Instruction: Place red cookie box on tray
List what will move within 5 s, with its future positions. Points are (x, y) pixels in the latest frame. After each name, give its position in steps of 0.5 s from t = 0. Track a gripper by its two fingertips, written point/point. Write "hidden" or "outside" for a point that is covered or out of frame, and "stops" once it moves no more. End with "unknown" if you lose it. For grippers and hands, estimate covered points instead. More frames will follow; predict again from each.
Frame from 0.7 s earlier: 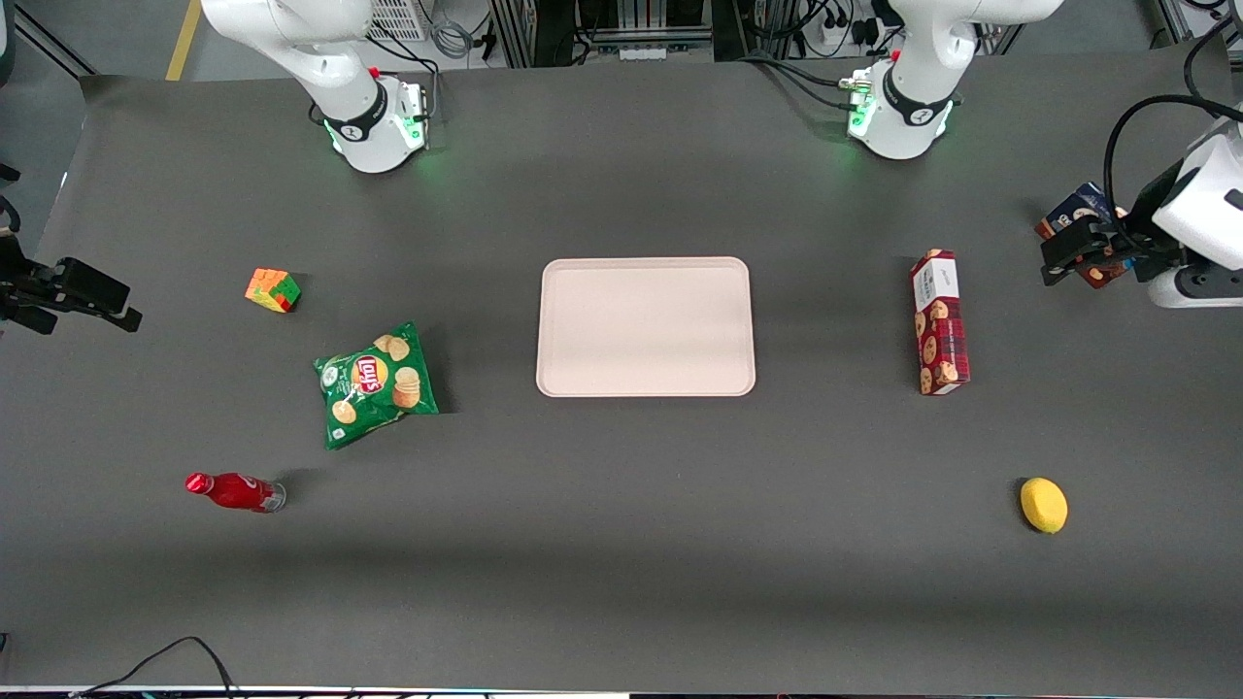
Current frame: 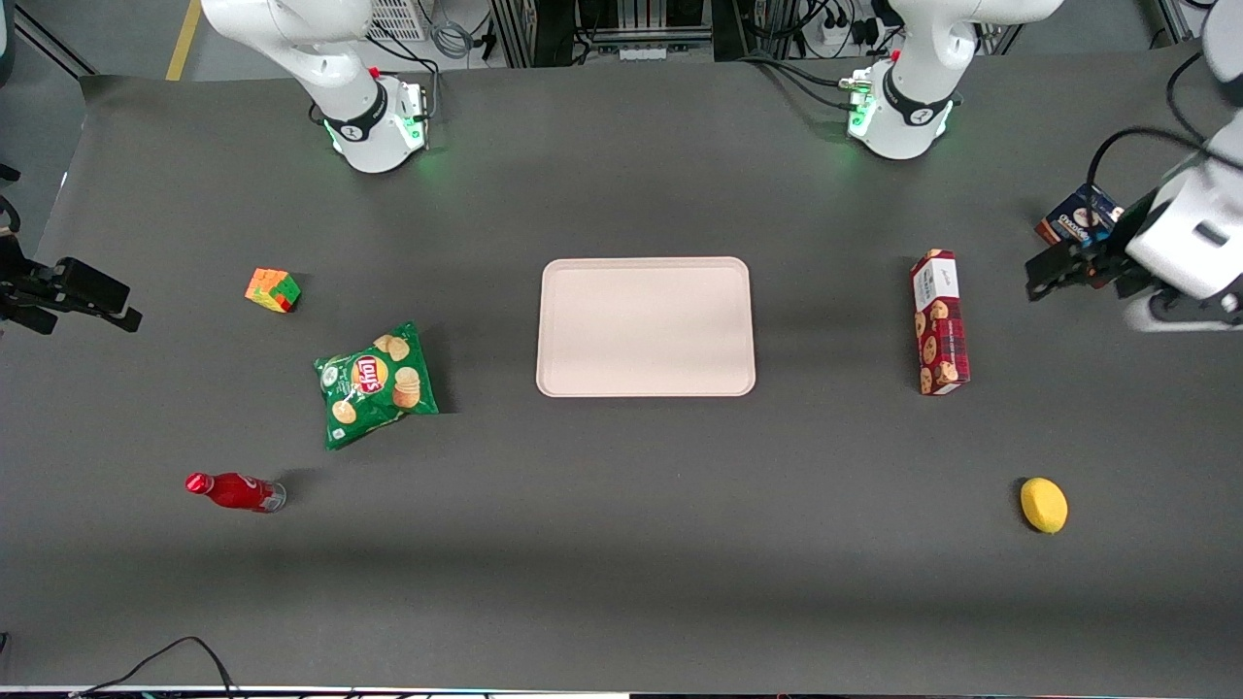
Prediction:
red cookie box: (940, 322) (940, 322) (940, 322) (940, 322) (941, 322) (949, 324) (969, 329) (934, 329) (792, 317) (742, 316) (726, 315)
gripper: (1037, 290)/(1119, 287) (961, 341)/(1025, 338) (924, 342)/(979, 340) (918, 339)/(969, 337) (924, 339)/(960, 338) (933, 335)/(951, 335) (952, 343)/(971, 343) (927, 350)/(950, 350) (772, 332)/(792, 329) (729, 333)/(747, 331) (720, 326)/(737, 324)

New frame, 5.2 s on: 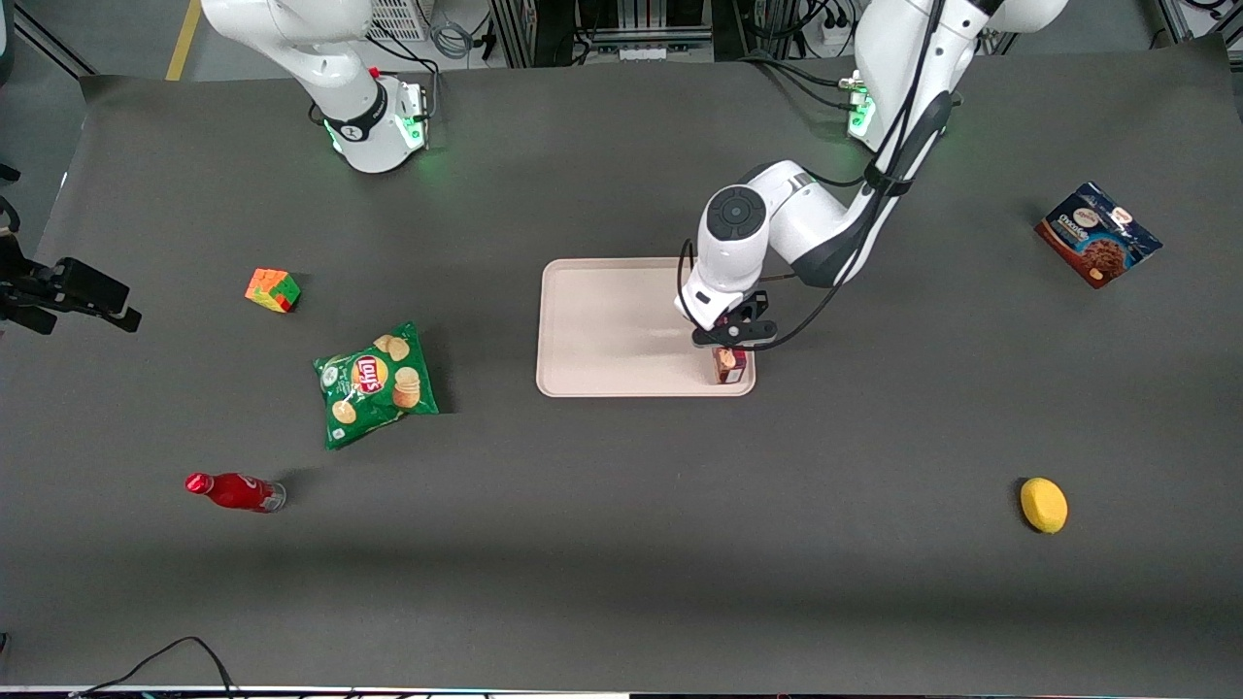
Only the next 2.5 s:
gripper: (714, 326)/(731, 325) (712, 329)/(729, 327) (695, 332)/(745, 327) (749, 356)/(809, 348) (907, 357)/(979, 344) (1058, 263)/(1149, 253)

